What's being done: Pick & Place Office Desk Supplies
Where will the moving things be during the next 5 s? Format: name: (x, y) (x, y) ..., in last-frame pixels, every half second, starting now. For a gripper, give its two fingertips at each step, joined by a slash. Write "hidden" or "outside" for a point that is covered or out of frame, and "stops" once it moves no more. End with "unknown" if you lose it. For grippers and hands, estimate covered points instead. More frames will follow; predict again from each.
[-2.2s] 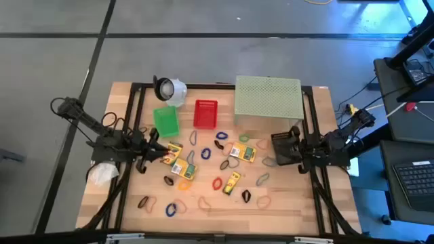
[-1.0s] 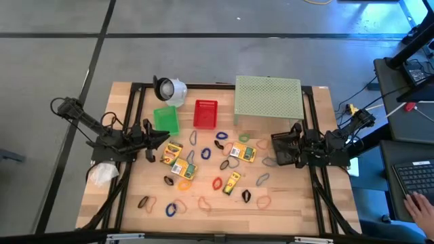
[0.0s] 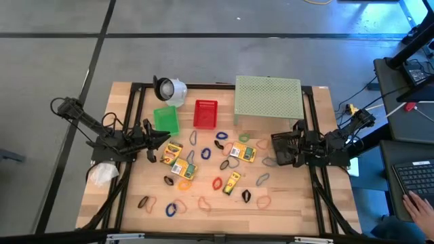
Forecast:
robot's right gripper: (277, 142)/(278, 136) (277, 142)/(278, 136) (277, 142)/(278, 135) (281, 136)/(282, 130) (277, 138)/(279, 129) (265, 142)/(268, 132) (262, 148)/(264, 138) (260, 150)/(262, 141) (261, 153)/(262, 145) stops

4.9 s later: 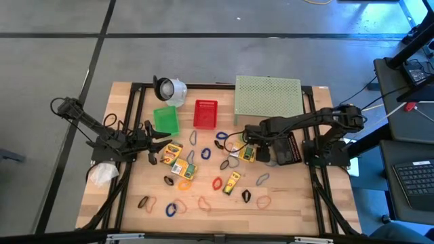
robot's right gripper: (260, 151)/(261, 143) (263, 152)/(263, 147) (262, 151)/(262, 151) (259, 150)/(259, 150) (257, 144)/(257, 144) (271, 137)/(271, 137) (284, 142)/(284, 142) (285, 151)/(285, 151) (285, 153)/(287, 150) (281, 152)/(286, 146) (269, 157)/(273, 150)

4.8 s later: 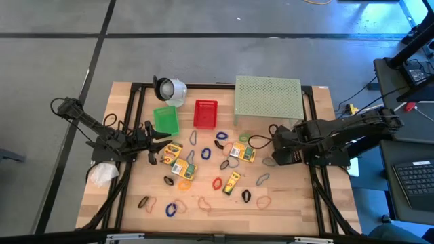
robot's right gripper: (277, 153)/(282, 146) (267, 166)/(270, 158) (267, 167)/(269, 158) (265, 164)/(266, 156) (264, 164)/(265, 156) (264, 166)/(265, 158) (264, 163)/(264, 163) (261, 162)/(261, 162) (264, 152)/(264, 152) (278, 144)/(278, 144) (283, 151)/(283, 151)

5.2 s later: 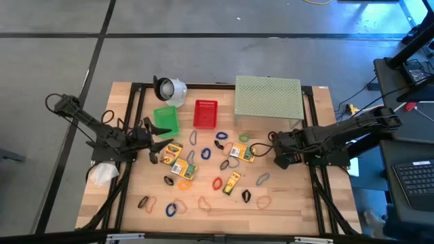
robot's left gripper: (173, 131)/(174, 140) (179, 133)/(181, 141) (186, 137)/(187, 145) (192, 141)/(192, 151) (195, 147)/(194, 156) (205, 154)/(202, 163) (205, 156)/(201, 163) (204, 157)/(201, 163) (201, 160)/(201, 160) (200, 158)/(200, 158) (202, 150)/(202, 150)
robot's right gripper: (281, 152)/(281, 152) (282, 154)/(284, 152) (281, 154)/(286, 148) (279, 151)/(284, 144) (266, 145)/(271, 138) (264, 143)/(269, 136) (263, 145)/(268, 138) (261, 147)/(266, 139) stops

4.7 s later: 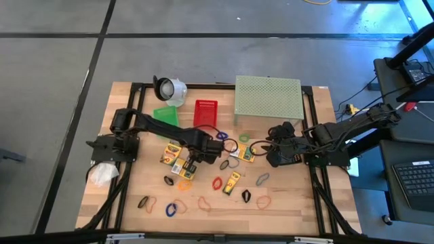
robot's left gripper: (200, 157)/(200, 157) (199, 141)/(199, 141) (173, 120)/(173, 120) (166, 122)/(166, 122) (166, 127)/(167, 128) (165, 128)/(166, 129) (164, 125)/(168, 130) (165, 121)/(169, 127) (188, 122)/(190, 130) (202, 126)/(202, 134) (216, 129)/(213, 136)

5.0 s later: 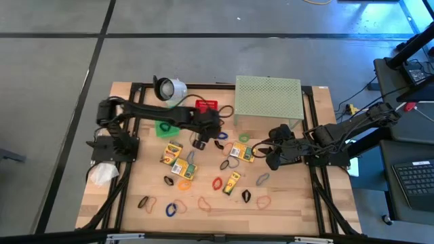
robot's left gripper: (216, 129)/(213, 136) (223, 135)/(221, 141) (223, 132)/(222, 138) (222, 135)/(221, 140) (220, 139)/(220, 140) (221, 140)/(221, 140) (226, 139)/(226, 139) (220, 131)/(220, 131) (201, 111)/(201, 111) (175, 114)/(175, 114) (172, 125)/(172, 125)

